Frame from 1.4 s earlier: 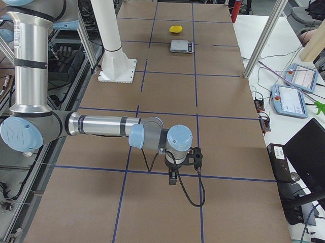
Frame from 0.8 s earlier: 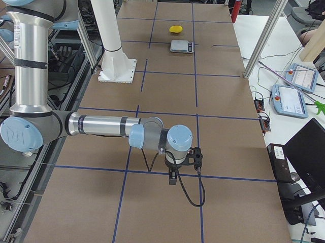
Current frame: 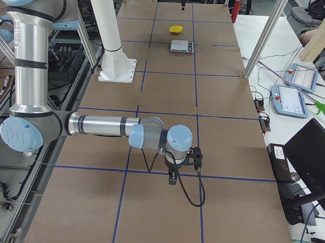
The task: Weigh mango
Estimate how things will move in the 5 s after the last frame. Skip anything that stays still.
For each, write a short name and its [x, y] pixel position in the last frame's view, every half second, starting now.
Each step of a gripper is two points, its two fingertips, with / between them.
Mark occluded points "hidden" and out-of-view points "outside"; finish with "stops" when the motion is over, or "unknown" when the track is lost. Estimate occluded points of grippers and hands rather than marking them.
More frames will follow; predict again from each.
yellow mango: [176, 29] [176, 29] [176, 29] [177, 30] [179, 31] [180, 35] [180, 41] stops
right gripper: [183, 10]/[183, 6] [180, 21]/[180, 17] [178, 31]/[178, 27] [180, 32]/[180, 28] [181, 33]/[181, 29] [182, 36]/[182, 33] [183, 42]/[183, 38] [186, 38]/[186, 34] [187, 26]/[187, 22] [188, 4]/[188, 1] outside

